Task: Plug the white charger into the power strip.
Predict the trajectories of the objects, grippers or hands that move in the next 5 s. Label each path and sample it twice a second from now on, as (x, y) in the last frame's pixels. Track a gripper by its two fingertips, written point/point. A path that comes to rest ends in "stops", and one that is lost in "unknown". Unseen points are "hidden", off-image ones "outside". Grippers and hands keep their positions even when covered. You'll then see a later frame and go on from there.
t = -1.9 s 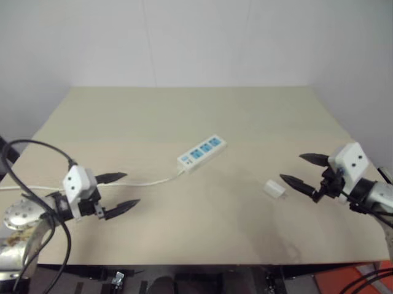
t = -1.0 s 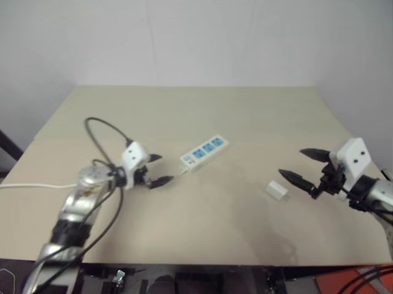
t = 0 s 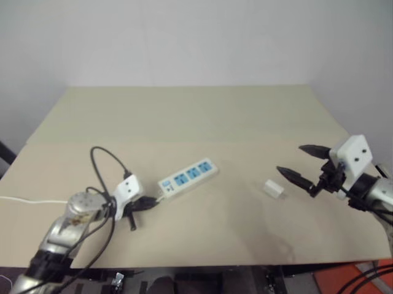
white power strip with blue sockets: (189, 178) (189, 178) (191, 178) (201, 183) (215, 196) (219, 200) (219, 202) (219, 202) (219, 202) (216, 204) (216, 205)
white charger: (274, 189) (276, 190) (278, 190) (280, 191) (279, 191) (281, 192) (281, 192) (274, 182) (235, 149) (212, 176) (203, 187)
left gripper: (157, 198)/(160, 203) (167, 181)/(175, 197) (173, 174)/(183, 195) (183, 178)/(191, 198) (196, 186)/(200, 209) (199, 189)/(202, 213) (199, 190)/(202, 214) (199, 191)/(201, 215) (198, 191)/(201, 215) (196, 192)/(198, 216) (195, 193)/(197, 217)
right gripper: (298, 147)/(276, 167) (293, 145)/(271, 165) (289, 142)/(267, 162) (287, 142)/(266, 162) (283, 144)/(265, 162) (276, 173)/(265, 184) (280, 185)/(266, 198) (268, 177)/(262, 184) (228, 144)/(225, 150) (207, 168)/(203, 178) (198, 179)/(194, 189)

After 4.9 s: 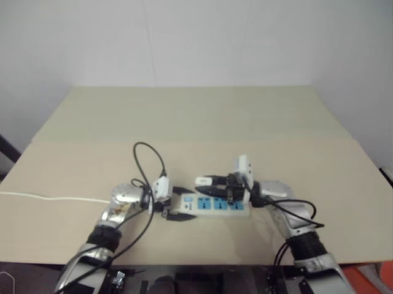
white charger: (204, 186) (201, 190) (202, 191) (203, 194) (204, 197) (203, 197) (203, 198) (203, 198) (203, 198) (202, 197) (203, 193)
right gripper: (198, 178)/(195, 188) (196, 181)/(192, 192) (197, 183)/(193, 194) (199, 186)/(195, 198) (199, 189)/(196, 200) (198, 190)/(195, 201) (198, 190)/(194, 202) (201, 189)/(197, 207) (210, 187)/(206, 210) (203, 186)/(198, 207) (200, 188)/(196, 199)

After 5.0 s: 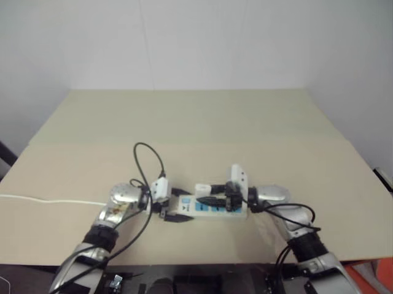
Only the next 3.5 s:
left gripper: (192, 194)/(194, 219) (193, 194)/(195, 219) (193, 194)/(195, 219) (193, 195)/(195, 219) (192, 195)/(194, 219) (191, 195)/(194, 219) (188, 189)/(190, 214) (167, 178)/(168, 209)
right gripper: (200, 188)/(196, 199) (202, 189)/(196, 202) (201, 190)/(196, 203) (202, 191)/(196, 203) (201, 191)/(196, 203) (198, 188)/(194, 210) (213, 185)/(209, 210) (250, 176)/(244, 201)

